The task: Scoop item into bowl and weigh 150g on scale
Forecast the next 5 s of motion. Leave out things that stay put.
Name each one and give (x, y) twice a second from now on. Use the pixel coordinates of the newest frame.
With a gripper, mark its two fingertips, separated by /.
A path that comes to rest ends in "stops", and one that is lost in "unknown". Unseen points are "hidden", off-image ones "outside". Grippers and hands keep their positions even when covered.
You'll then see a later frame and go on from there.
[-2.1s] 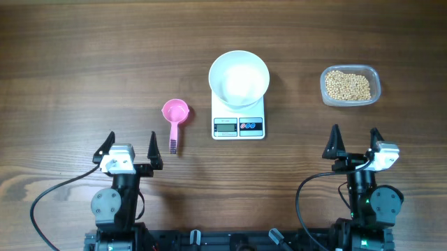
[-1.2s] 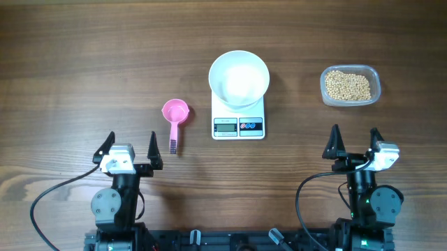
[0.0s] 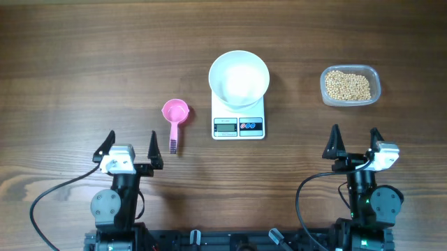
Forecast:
robot's left gripper: (115, 131)/(153, 133) (119, 123)/(165, 139) (119, 123)/(163, 138) (131, 135)/(163, 125) (127, 151)/(156, 130) (138, 145)/(166, 126) (150, 130)/(177, 117) (150, 130)/(177, 118) (155, 134)/(180, 123) (161, 132)/(184, 122) (174, 131)/(184, 127)
robot's right gripper: (335, 126)/(371, 129) (335, 126)/(371, 129) (335, 126)/(371, 129) (335, 126)/(371, 129) (335, 126)/(371, 129) (335, 126)/(372, 129) (358, 123)/(385, 116) (361, 40)/(404, 43) (302, 41)/(318, 55) (285, 53)/(307, 64) (286, 54)/(306, 64)

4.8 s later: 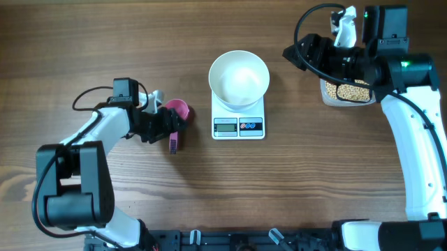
pink measuring scoop: (175, 120) (172, 119) (159, 78) (147, 37) (145, 4) (168, 5) (177, 6) (182, 7) (186, 10) stops
robot's left gripper: (172, 132)/(186, 125) (178, 128)/(180, 127) (176, 107)/(176, 107) (161, 28)/(161, 28) outside (188, 1)/(188, 1) (193, 1)/(193, 1) (201, 3)/(201, 3) (206, 7)/(206, 7) stops
robot's right gripper: (285, 53)/(307, 64) (287, 54)/(306, 64) (278, 50)/(293, 58) (219, 37)/(228, 42) (206, 28)/(215, 42) (210, 15)/(216, 29) (212, 15)/(216, 26) (214, 15)/(216, 23) (215, 19)/(217, 25) (216, 22)/(217, 23) (218, 17)/(220, 22)

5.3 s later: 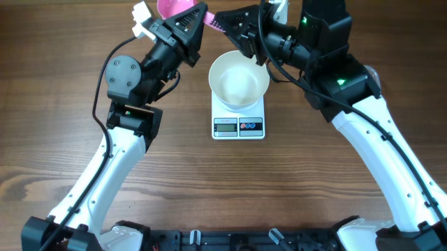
pink measuring scoop: (187, 10) (187, 10) (187, 6) hidden (330, 2) (349, 12) (370, 20) (372, 14) (368, 15) stops
robot's left gripper: (206, 7)/(206, 7) (206, 7)/(206, 7) (209, 15)/outside (218, 44)/(220, 20) (226, 59)/(237, 49) (217, 78)/(221, 76) (191, 92)/(191, 92) (202, 109)/(202, 109) (220, 118)/(220, 118) (237, 119)/(237, 119) (243, 132)/(243, 132)
robot's right gripper: (218, 18)/(219, 21) (216, 20)/(217, 24) (217, 22)/(217, 22) outside (326, 0)/(326, 1) (365, 34)/(365, 35) (375, 34)/(376, 34) (381, 20)/(381, 20) (371, 33)/(371, 33) (372, 27)/(372, 27) (372, 26)/(373, 26)

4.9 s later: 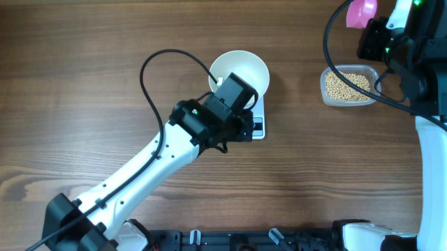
robot's left gripper: (244, 128)/(244, 128) (250, 134)/(250, 134) (245, 119)/(245, 119) (244, 113)/(244, 113) (248, 124)/(248, 124) (243, 125)/(243, 125) stops

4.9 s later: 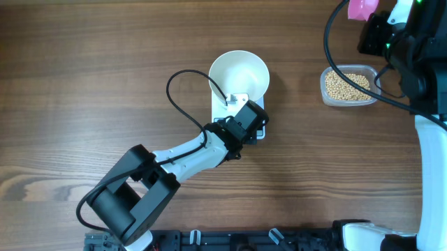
pink measuring scoop: (367, 8) (367, 7) (367, 6) (366, 6) (360, 5) (356, 3) (355, 0) (351, 1) hidden hidden hidden
robot's left gripper: (243, 125)/(243, 125) (243, 125)/(243, 125) (244, 127)/(244, 127) (226, 111)/(226, 111) (177, 125)/(183, 124) (134, 131)/(147, 124) (126, 145)/(158, 122) stops
robot's right gripper: (374, 19)/(374, 19) (374, 18)/(374, 18) (374, 17)/(375, 17) (374, 17)/(375, 17) (367, 18)/(367, 18) (366, 13)/(366, 13) (365, 4)/(365, 5) (361, 10)/(361, 10) (360, 15)/(360, 15) outside outside

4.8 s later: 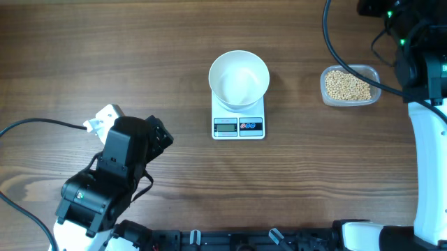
robot's left gripper: (127, 145)/(159, 122) (128, 140)/(160, 118) (153, 89)/(179, 71) (204, 100)/(218, 94) (242, 109)/(242, 109) (240, 116)/(241, 116) (242, 118)/(242, 118) (245, 121)/(245, 121) (244, 126)/(244, 126) (244, 126)/(244, 126) (243, 122)/(243, 122)
robot's right gripper: outside outside outside outside (365, 2)/(365, 2) stops

